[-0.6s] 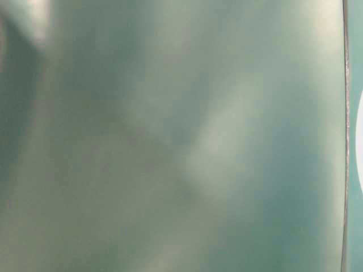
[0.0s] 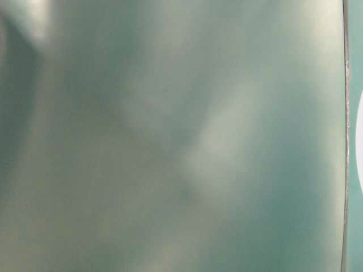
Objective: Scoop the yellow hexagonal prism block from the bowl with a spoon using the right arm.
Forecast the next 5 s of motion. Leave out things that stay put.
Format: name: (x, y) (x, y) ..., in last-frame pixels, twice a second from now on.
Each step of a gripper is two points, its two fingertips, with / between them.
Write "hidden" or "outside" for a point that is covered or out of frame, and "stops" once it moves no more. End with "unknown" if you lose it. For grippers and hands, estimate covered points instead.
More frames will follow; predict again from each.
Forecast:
robot's right gripper: outside outside outside outside outside outside outside outside outside (314, 17)/(317, 25) (351, 57)/(346, 59)

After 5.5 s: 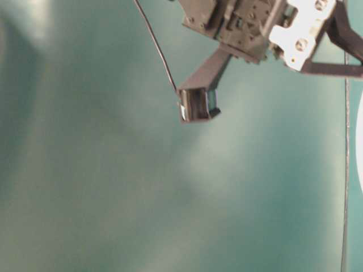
red plastic spoon: hidden hidden hidden (332, 84) (353, 60) (361, 59) (362, 70) (362, 94) (361, 123) (355, 137) (283, 128)
robot's right gripper: outside outside (336, 125)/(332, 120) (295, 65)/(297, 67) (339, 54)/(334, 57) (357, 58)/(350, 60) outside outside (359, 142)/(351, 135) (345, 144)/(338, 136) (266, 123)/(269, 117)

